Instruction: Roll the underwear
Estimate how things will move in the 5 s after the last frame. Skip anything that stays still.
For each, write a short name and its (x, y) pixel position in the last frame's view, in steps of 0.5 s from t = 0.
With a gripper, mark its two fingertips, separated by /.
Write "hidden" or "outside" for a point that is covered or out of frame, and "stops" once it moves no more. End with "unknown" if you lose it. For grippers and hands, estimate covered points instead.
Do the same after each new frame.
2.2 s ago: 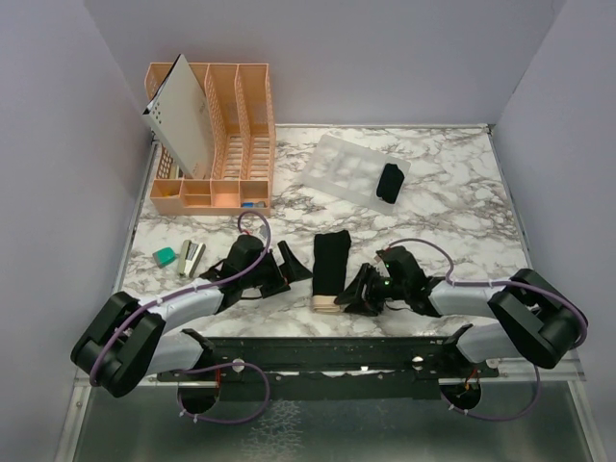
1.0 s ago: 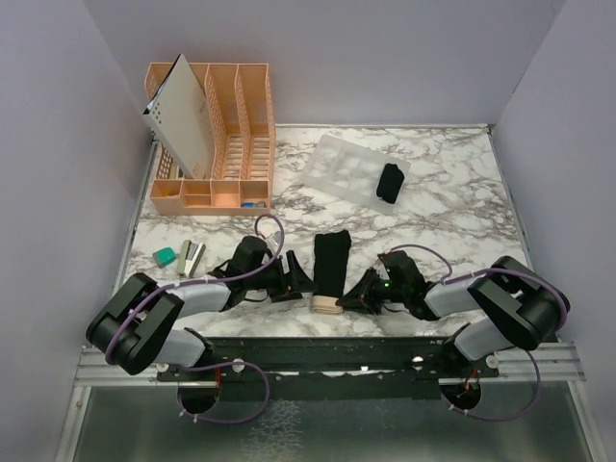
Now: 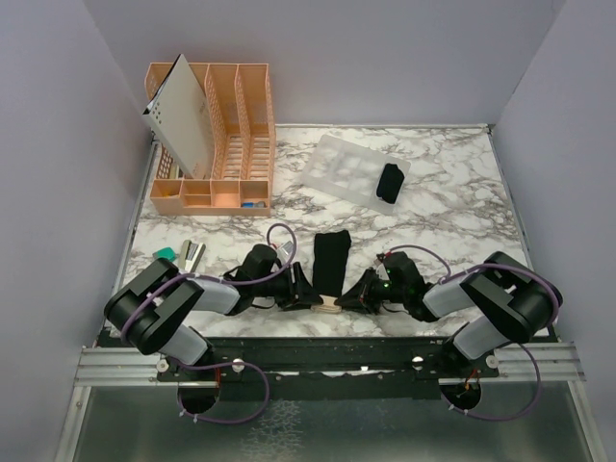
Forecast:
black underwear with beige waistband: (330, 270) (330, 270) (330, 270) (319, 263) (317, 262) (317, 262) (318, 262) (318, 262) (318, 262) (319, 262) (324, 265)
robot's left gripper: (313, 307)/(322, 302) (315, 305)/(321, 302) (319, 303)/(319, 302) (305, 293)/(305, 293) (299, 292)/(300, 292) (301, 293)/(301, 293) (301, 293)/(301, 292) (301, 293)/(301, 293) (300, 292)/(300, 292) (296, 293)/(300, 291) (282, 287)/(297, 278)
robot's right gripper: (337, 303)/(338, 305) (336, 303)/(337, 304) (329, 293)/(340, 301) (341, 284)/(356, 276) (324, 307)/(323, 285) (316, 302)/(313, 286) (318, 303)/(315, 287) (312, 298)/(310, 292) (313, 301)/(312, 295) (312, 297)/(312, 295) (317, 301)/(317, 298)

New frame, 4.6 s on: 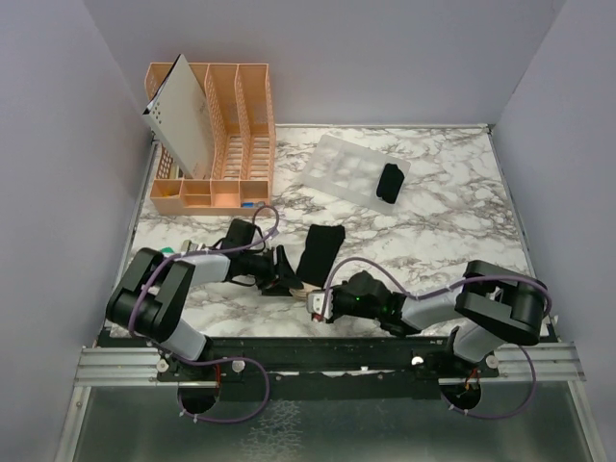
black underwear with beige waistband: (319, 262) (325, 266) (333, 266) (337, 266) (339, 263) (336, 259) (333, 255) stops
robot's left gripper: (291, 292)/(302, 286) (282, 287)/(297, 278) (283, 283)/(298, 275) (288, 280)/(303, 274) (300, 288)/(316, 285) (306, 280)/(322, 279) (307, 279)/(322, 279) (306, 278)/(320, 277) (307, 276)/(322, 272) (311, 273)/(319, 269) (314, 272)/(322, 267)
robot's right gripper: (311, 296)/(311, 293) (318, 300)/(319, 298) (324, 303)/(325, 302) (332, 297)/(333, 297) (338, 293)/(339, 294) (336, 284)/(337, 284) (334, 274)/(335, 274) stops

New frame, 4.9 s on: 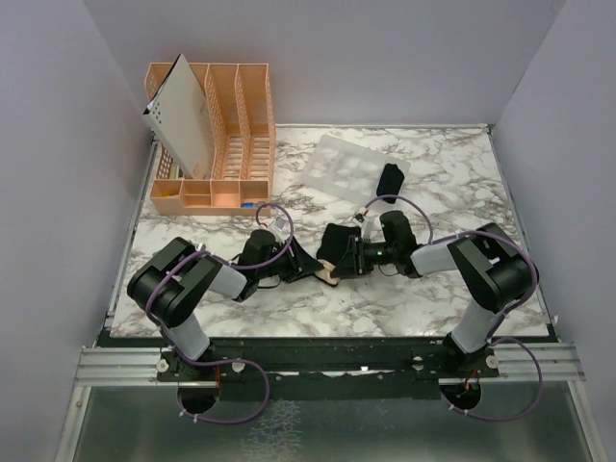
black underwear with beige waistband: (336, 252) (337, 251) (337, 251) (337, 252) (340, 250) (340, 250) (341, 249) (340, 251) (330, 260) (324, 266) (323, 267)
robot's left gripper: (314, 272)/(322, 267) (314, 272)/(321, 267) (314, 272)/(321, 267) (308, 273)/(323, 264) (309, 271)/(324, 265) (315, 265)/(324, 262) (319, 263)/(321, 262) (315, 266)/(317, 265) (301, 278)/(304, 277) (298, 283)/(301, 282) (297, 284)/(301, 283)
robot's right gripper: (331, 275)/(334, 275) (331, 271)/(335, 270) (327, 270)/(331, 269) (329, 270)/(330, 270) (332, 268)/(333, 268) (333, 268)/(333, 268) (330, 266)/(336, 267) (335, 262)/(346, 248) (317, 308)/(317, 286) (310, 306)/(309, 290) (313, 295)/(313, 287)

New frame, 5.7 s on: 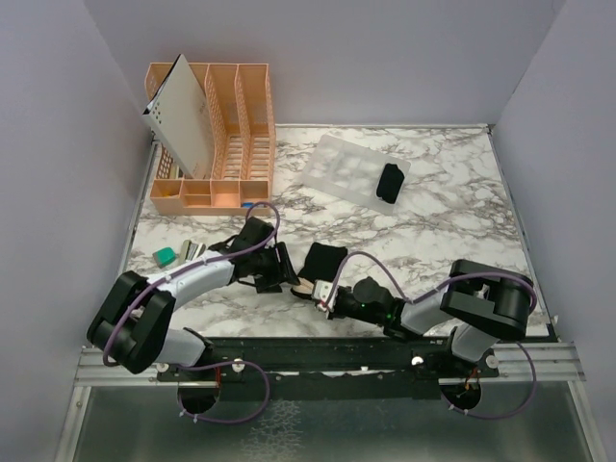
robot's left gripper: (283, 289)/(299, 282) (285, 296)/(303, 284) (294, 300)/(305, 288) (293, 294)/(302, 284) (298, 289)/(299, 289) (296, 290)/(297, 289) (297, 289)/(297, 289) (296, 290)/(296, 290) (288, 293)/(293, 288) (280, 291)/(294, 278) (281, 294)/(295, 283)
robot's right gripper: (311, 298)/(312, 295) (310, 302)/(310, 298) (310, 302)/(311, 299) (313, 303)/(314, 300) (313, 304)/(315, 299) (305, 310)/(310, 288) (304, 303)/(305, 299) (305, 307)/(307, 294) (305, 300)/(306, 298) (310, 304)/(310, 303) (307, 293)/(307, 293)

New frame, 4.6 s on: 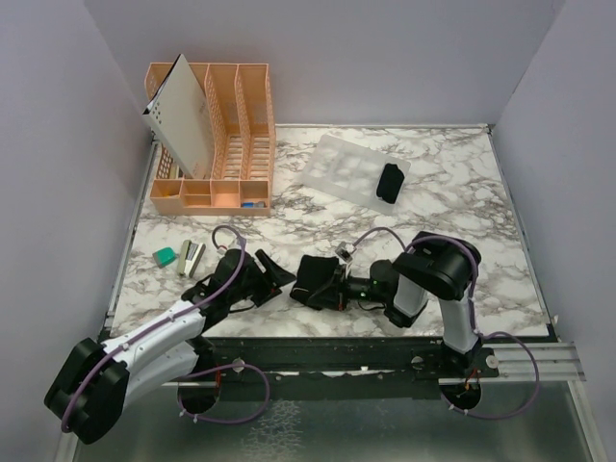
black underwear with beige waistband: (316, 281) (316, 278) (317, 275) (320, 272) (324, 270) (328, 270) (334, 269) (334, 268) (327, 270) (294, 284) (307, 283)
robot's left gripper: (281, 290)/(295, 277) (281, 294)/(296, 283) (287, 291)/(298, 282) (297, 283)/(305, 277) (303, 277)/(312, 273) (307, 275)/(316, 271) (308, 276)/(317, 272) (308, 276)/(317, 272) (302, 278)/(315, 271) (260, 291)/(278, 276) (269, 294)/(287, 281)
robot's right gripper: (310, 302)/(310, 301) (306, 292)/(306, 292) (309, 291)/(310, 291) (309, 291)/(312, 290) (318, 287)/(325, 281) (328, 280)/(339, 259) (320, 304)/(324, 282) (319, 297)/(324, 276) (317, 288)/(318, 282) (287, 300)/(288, 295) (300, 294)/(301, 290)

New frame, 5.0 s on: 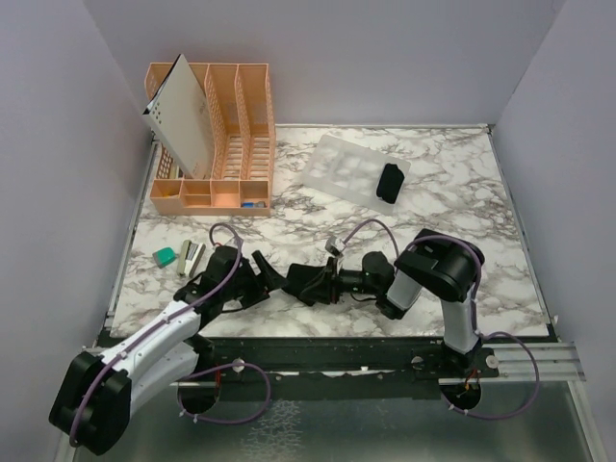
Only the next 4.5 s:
robot's left gripper: (269, 294)/(287, 281) (285, 294)/(303, 280) (293, 288)/(301, 281) (296, 285)/(300, 281) (296, 286)/(300, 282) (294, 286)/(298, 282) (274, 287)/(291, 269) (280, 286)/(298, 271) (292, 287)/(307, 274) (300, 278)/(307, 271)
robot's right gripper: (300, 294)/(301, 290) (302, 293)/(303, 291) (304, 295)/(305, 291) (309, 297)/(312, 280) (301, 305)/(304, 284) (304, 293)/(304, 291) (306, 291)/(307, 289) (310, 288)/(310, 287) stops

